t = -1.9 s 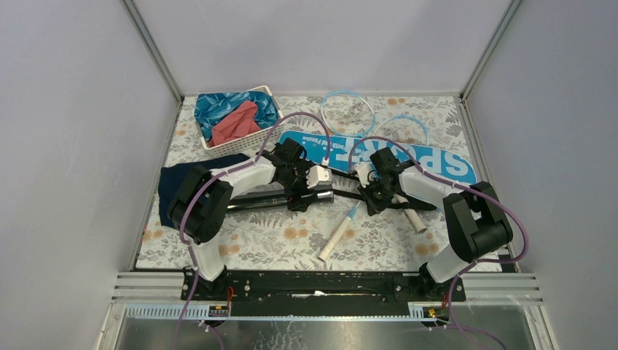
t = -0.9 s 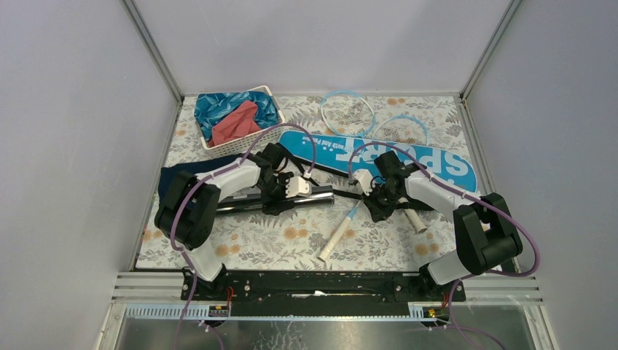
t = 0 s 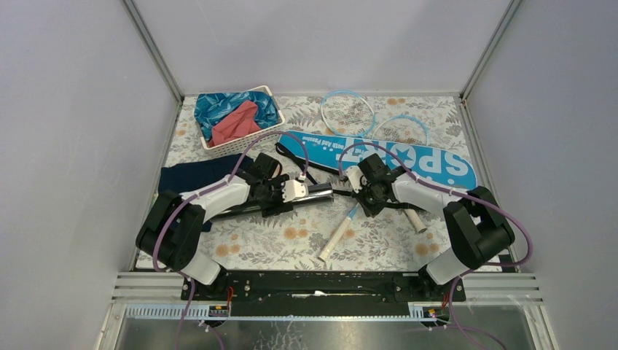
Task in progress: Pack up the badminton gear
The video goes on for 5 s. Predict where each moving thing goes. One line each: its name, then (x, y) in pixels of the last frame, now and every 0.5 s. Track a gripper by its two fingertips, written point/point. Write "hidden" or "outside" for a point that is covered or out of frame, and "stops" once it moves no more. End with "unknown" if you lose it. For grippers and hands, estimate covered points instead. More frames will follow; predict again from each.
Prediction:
black shuttlecock tube: (268, 202) (275, 198) (283, 191) (289, 187) (291, 190) stops
robot's left gripper: (278, 196)/(280, 214) (284, 195)/(285, 213) (294, 183)/(295, 202) (298, 184)/(298, 202) (300, 188)/(300, 206) stops
robot's right gripper: (367, 214)/(367, 214) (362, 193)/(362, 193) (355, 174)/(355, 174) (352, 175)/(352, 175) (349, 178)/(349, 178) (346, 177)/(346, 177) (345, 176)/(345, 176) (346, 177)/(346, 177) (346, 180)/(346, 180) stops

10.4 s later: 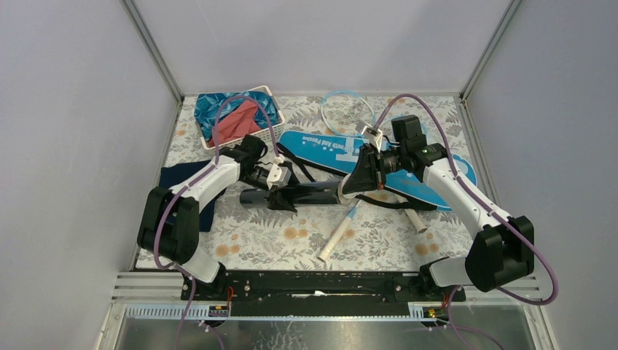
black shuttlecock tube: (293, 194) (289, 191) (284, 183) (273, 191) (261, 206) (259, 209) (260, 210) (262, 205) (265, 193) (275, 186) (282, 183)
robot's left gripper: (306, 192)/(300, 211) (304, 189)/(298, 207) (292, 178)/(290, 197) (278, 182)/(277, 201) (268, 198)/(268, 217) (269, 204)/(270, 222) (270, 204)/(272, 221) (270, 201)/(273, 218) (271, 185)/(276, 201) (284, 180)/(287, 197) (292, 179)/(292, 197)
robot's right gripper: (342, 190)/(342, 190) (343, 186)/(343, 186) (351, 183)/(351, 183) (356, 196)/(362, 186) (341, 194)/(348, 186) (336, 190)/(343, 182) (338, 190)/(343, 185) (340, 186)/(340, 186) (330, 184)/(330, 184) (335, 156)/(335, 156) (333, 159)/(333, 159)

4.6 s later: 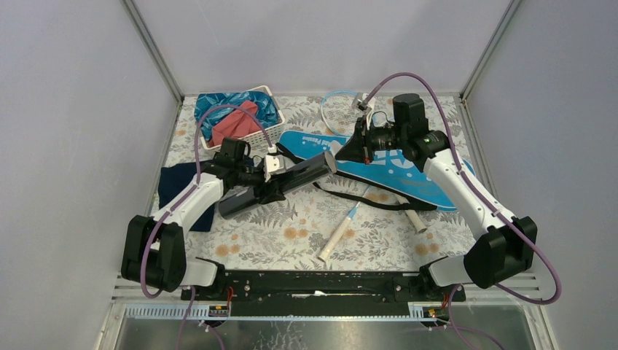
robot's right gripper: (335, 156)/(335, 156) (333, 159)/(333, 159) (333, 161)/(333, 161) (333, 161)/(333, 161) (332, 162)/(332, 162) (332, 165)/(332, 165) (332, 170)/(332, 170) (332, 173)/(332, 173) (331, 170)/(331, 170) (328, 170)/(328, 170) (326, 169)/(326, 169)

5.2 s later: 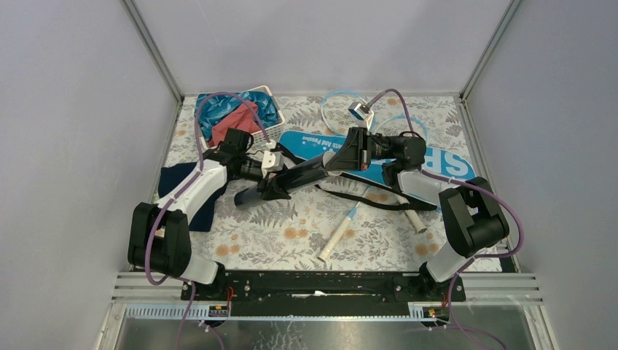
black shuttlecock tube: (287, 181) (292, 181) (295, 180) (297, 180) (300, 185) (303, 188) (302, 187) (299, 186) (293, 179) (294, 175) (293, 172)
robot's left gripper: (297, 179)/(295, 197) (307, 179)/(303, 198) (313, 176)/(310, 195) (319, 175)/(317, 192) (323, 177)/(322, 192) (326, 178)/(325, 192) (327, 175)/(328, 188) (317, 177)/(318, 192) (310, 174)/(309, 192) stops
robot's right gripper: (324, 167)/(324, 167) (322, 166)/(322, 166) (322, 156)/(322, 156) (322, 147)/(322, 143) (322, 145)/(322, 134) (322, 142)/(323, 131) (322, 138)/(323, 129) (320, 150)/(323, 130) (329, 168)/(329, 147) (336, 174)/(337, 154) (341, 167)/(343, 147)

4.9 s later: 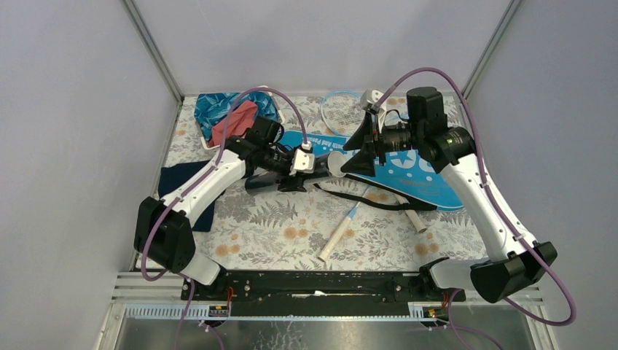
black shuttlecock tube: (295, 174) (284, 164) (235, 182) (216, 191) (219, 200) (230, 210) (247, 221) (253, 223) stops
blue racket bag: (381, 168) (381, 168) (381, 168) (381, 168) (382, 168) (383, 165) (383, 162) (378, 157) (371, 146) (336, 151) (309, 171)
robot's left gripper: (312, 171)/(308, 190) (297, 155)/(301, 174) (232, 171)/(245, 184) (217, 182)/(230, 192) (207, 175)/(227, 189) (208, 157)/(230, 170) (233, 154)/(250, 168) (261, 171)/(272, 191) (272, 136)/(284, 157) (292, 107)/(302, 134) (306, 135)/(311, 159)
robot's right gripper: (341, 168)/(343, 148) (346, 152)/(355, 134) (355, 154)/(367, 142) (362, 163)/(376, 151) (379, 183)/(394, 170) (391, 192)/(399, 180) (394, 183)/(395, 182) (392, 166)/(392, 166) (396, 147)/(397, 146) (379, 141)/(380, 140) (351, 144)/(351, 143)

